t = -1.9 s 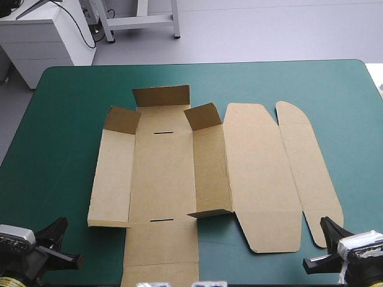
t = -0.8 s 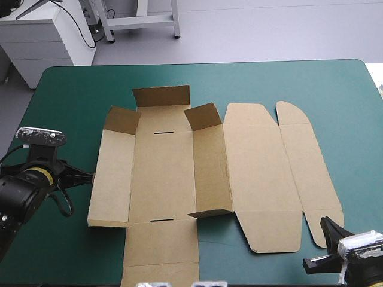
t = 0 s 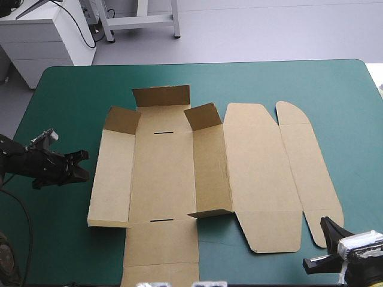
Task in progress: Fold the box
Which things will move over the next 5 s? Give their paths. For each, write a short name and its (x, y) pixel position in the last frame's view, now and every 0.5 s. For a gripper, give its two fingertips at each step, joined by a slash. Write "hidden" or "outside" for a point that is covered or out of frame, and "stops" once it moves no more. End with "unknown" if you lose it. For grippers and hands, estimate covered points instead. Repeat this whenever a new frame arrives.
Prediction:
brown cardboard box: (209, 181) (209, 181) (209, 181) (210, 181) (210, 181) (201, 183) (183, 195) (188, 191) (192, 191) (194, 198) (194, 200)
left gripper: (89, 175)/(84, 179) (94, 188)/(85, 193) (108, 187)/(97, 196) (121, 186)/(111, 194) (125, 190)/(121, 192) (117, 173)/(112, 175) (114, 150)/(110, 149) (140, 122)/(138, 125) (157, 109)/(157, 114) (159, 119)/(159, 124) (160, 124)/(160, 129)
right gripper: (323, 219)/(326, 218) (323, 219)/(326, 218) (323, 219)/(326, 218) (323, 219)/(326, 218) (323, 219)/(326, 218) (323, 219)/(326, 218) (323, 219)/(326, 218) (323, 219)/(326, 218) (323, 219)/(327, 217) (323, 218)/(328, 217) (312, 195)/(316, 195)

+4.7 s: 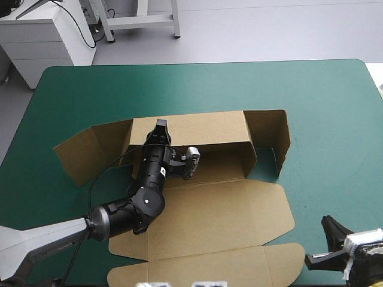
brown cardboard box: (194, 200) (194, 200) (194, 200) (194, 200) (192, 201) (185, 202) (181, 202) (179, 201) stops
right gripper: (324, 218)/(328, 216) (304, 178)/(307, 178) (284, 139)/(287, 139) (269, 110)/(272, 112) (271, 121)/(274, 122) (272, 134)/(275, 136) (274, 144)/(276, 146) (269, 165)/(270, 164) (253, 182)/(259, 176) (240, 184)/(256, 174) (231, 173)/(248, 166)

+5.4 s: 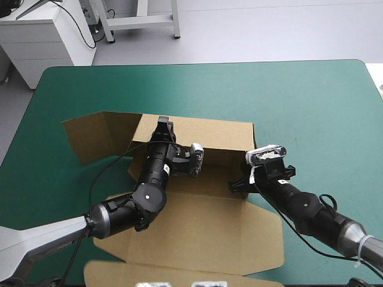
brown cardboard box: (180, 201) (182, 200) (190, 198) (201, 194) (210, 191) (211, 190) (211, 189) (212, 189) (212, 187) (221, 184) (224, 189)
left gripper: (163, 121)/(163, 126) (165, 119)/(164, 134) (167, 120)/(166, 140) (169, 123)/(167, 144) (166, 125)/(164, 146) (145, 125)/(143, 139) (123, 125)/(121, 132) (57, 114)/(56, 117) (56, 137)/(56, 140) (57, 135)/(57, 138) (61, 133)/(61, 136)
right gripper: (242, 166)/(251, 164) (247, 164)/(252, 162) (250, 155)/(254, 154) (253, 143)/(256, 141) (254, 132)/(258, 131) (255, 131)/(258, 130) (255, 129)/(259, 128) (256, 128)/(259, 127) (259, 127)/(262, 126) (275, 123)/(280, 123) (276, 134)/(281, 134)

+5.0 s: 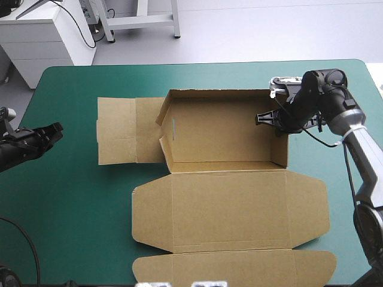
brown cardboard box: (224, 189) (226, 194) (227, 191) (227, 191) (226, 190) (222, 180) (220, 157) (230, 157) (240, 157) (245, 157) (247, 157)
left gripper: (61, 133)/(61, 136) (63, 128)/(63, 131) (67, 124)/(67, 127) (68, 124)/(68, 127) (67, 123)/(67, 126) (66, 123)/(66, 126) (76, 126)/(76, 129) (108, 125)/(108, 128) (139, 124)/(139, 127) (160, 119)/(160, 122) (169, 110)/(169, 113)
right gripper: (276, 134)/(281, 134) (272, 139)/(276, 139) (265, 129)/(281, 128) (265, 134)/(288, 133) (265, 153)/(285, 154) (272, 140)/(277, 140) (277, 117)/(281, 116) (280, 115)/(284, 115) (282, 114)/(286, 113) stops

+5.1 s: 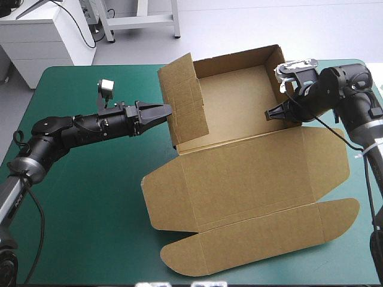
brown cardboard box: (247, 157) (247, 158) (251, 156) (248, 157) (244, 158) (235, 162) (226, 169) (222, 183) stops
left gripper: (171, 108)/(171, 111) (172, 105)/(172, 109) (186, 107)/(186, 111) (178, 116)/(175, 119) (170, 125)/(164, 127) (157, 129)/(152, 130) (163, 123)/(158, 124) (168, 135)/(164, 135) (171, 138)/(164, 139) (161, 135)/(153, 136) (141, 127)/(134, 128)
right gripper: (284, 115)/(288, 114) (284, 115)/(289, 115) (286, 114)/(290, 113) (279, 114)/(283, 113) (272, 114)/(276, 113) (263, 116)/(267, 115) (266, 130)/(270, 130) (265, 143)/(269, 143) (259, 146)/(271, 146) (258, 136)/(274, 135) (260, 118)/(277, 116)

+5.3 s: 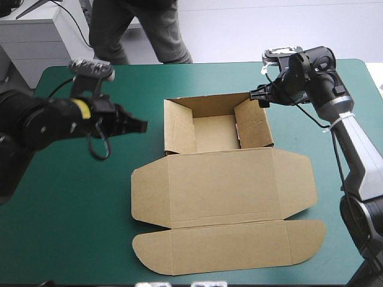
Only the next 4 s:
brown cardboard box: (224, 185) (224, 185) (218, 183) (247, 143) (312, 128) (319, 139) (324, 149) stops
left gripper: (129, 123)/(123, 124) (83, 205)/(80, 204) (76, 235)/(74, 233) (81, 229)/(79, 227) (77, 224)/(74, 221) (77, 224)/(74, 221) (77, 224)/(74, 221) (78, 224)/(76, 222) (84, 227)/(81, 225)
right gripper: (262, 106)/(279, 104) (256, 136)/(277, 135) (255, 143)/(266, 143) (292, 109)/(296, 109) (366, 105)/(371, 106) (369, 102)/(378, 104) (358, 102)/(370, 105) (298, 131)/(307, 129) (332, 181)/(337, 179)

